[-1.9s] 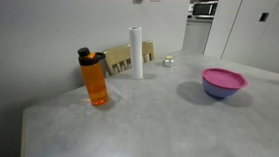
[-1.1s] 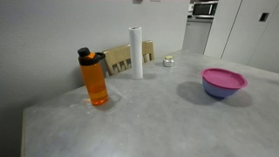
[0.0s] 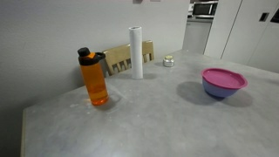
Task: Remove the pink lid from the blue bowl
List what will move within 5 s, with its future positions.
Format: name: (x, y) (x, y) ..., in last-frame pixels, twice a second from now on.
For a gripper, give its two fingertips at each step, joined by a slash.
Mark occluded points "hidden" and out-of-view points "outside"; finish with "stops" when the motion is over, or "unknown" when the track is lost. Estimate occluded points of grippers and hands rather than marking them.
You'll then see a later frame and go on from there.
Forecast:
gripper: (275, 20)/outside (271, 22)/(273, 20) (239, 42)/(224, 38) (221, 61)/(200, 56) (219, 63)/(198, 58) (225, 70)/(203, 72) (219, 70)/(201, 75) (214, 71)/(200, 77) (211, 75)/(194, 80) (220, 74)/(200, 78) (223, 74)/(202, 79)

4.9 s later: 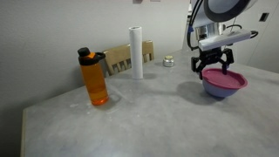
pink lid: (224, 78) (224, 78) (224, 78) (224, 78) (225, 79) (225, 80) (219, 74) (211, 66) (187, 65) (176, 73) (173, 82)
gripper: (223, 74)/(202, 79) (221, 73)/(200, 77) (217, 76)/(197, 80) (212, 78)/(198, 81) (206, 79)/(202, 80) (205, 79)/(203, 79) (202, 72)/(200, 72) (192, 64)/(189, 65) (170, 63)/(168, 64) (161, 73)/(159, 74) (158, 79)/(157, 80)

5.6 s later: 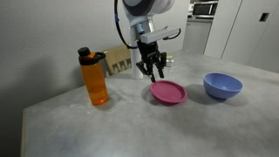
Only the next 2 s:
gripper: (162, 78)/(154, 82) (165, 65)/(151, 74) (167, 49)/(150, 57) (172, 37)/(156, 45) (176, 42)/(165, 50)

